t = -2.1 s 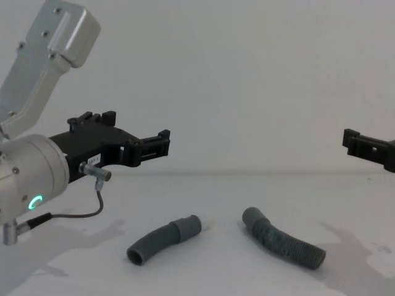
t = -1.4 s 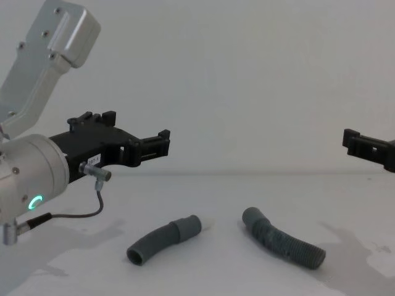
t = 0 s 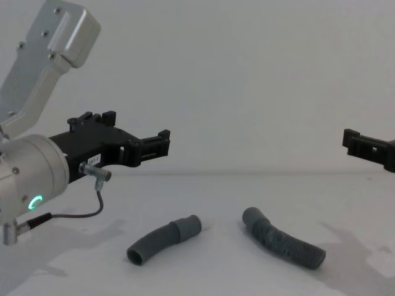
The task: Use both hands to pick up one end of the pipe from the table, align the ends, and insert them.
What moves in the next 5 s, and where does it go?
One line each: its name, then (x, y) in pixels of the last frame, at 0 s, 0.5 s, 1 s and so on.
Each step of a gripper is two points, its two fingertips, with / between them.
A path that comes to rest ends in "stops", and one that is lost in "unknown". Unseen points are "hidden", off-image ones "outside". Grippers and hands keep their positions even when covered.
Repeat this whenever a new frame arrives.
gray hose with white connector: (169, 237) (169, 237) (169, 237) (169, 237) (169, 237) (169, 237) (169, 237) (168, 237) (167, 237) (166, 237) (171, 222)
robot's left gripper: (113, 117)/(164, 137) (116, 117)/(168, 137) (137, 141)/(186, 161) (149, 182)/(195, 202) (150, 206)/(193, 226) (152, 217)/(194, 237) (153, 220)/(195, 240) (157, 223)/(190, 239) (165, 227)/(181, 235) (165, 228)/(180, 235) (169, 217)/(183, 224)
robot's right gripper: (346, 136)/outside (339, 139)/(393, 129) (318, 156)/(365, 147) (289, 168)/(334, 160) (271, 185)/(316, 177) (257, 223)/(301, 211) (250, 243)/(294, 229) (250, 247)/(284, 234) (259, 245)/(275, 239) (261, 246)/(274, 241) (264, 241)/(277, 235)

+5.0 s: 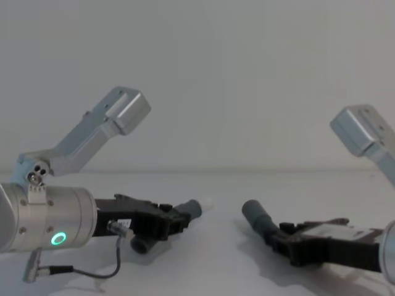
gray hose with white connector: (171, 222) (185, 184) (212, 157) (238, 145) (233, 154) (193, 167) (162, 176) (158, 178) (171, 176) (185, 174) (192, 173)
gray corrugated hose: (281, 237) (304, 191) (321, 181) (338, 189) (366, 212) (384, 216) (373, 187) (361, 174) (349, 172) (336, 169) (324, 168)
robot's left gripper: (169, 217)/(183, 224) (183, 180)/(197, 189) (210, 141)/(223, 155) (231, 132)/(241, 150) (235, 141)/(241, 164) (178, 158)/(183, 179) (143, 169)/(149, 188) (164, 167)/(169, 188) (181, 163)/(185, 185) (188, 161)/(192, 183) (189, 161)/(194, 183)
robot's right gripper: (264, 241)/(277, 235) (285, 202)/(297, 194) (309, 182)/(318, 167) (321, 192)/(326, 174) (378, 229)/(374, 206) outside outside (371, 183)/(364, 158) (357, 182)/(351, 157) (349, 185)/(342, 161) (345, 187)/(338, 162)

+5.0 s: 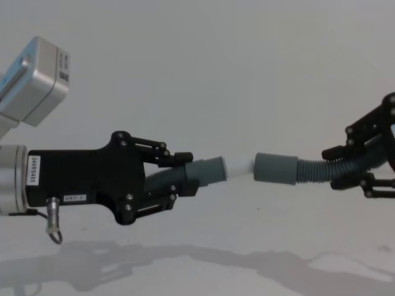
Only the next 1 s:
gray corrugated hose: (324, 168) (315, 166) (312, 164)
robot's right gripper: (345, 187)/(338, 162) (345, 187)/(338, 162) (325, 184)/(318, 161)

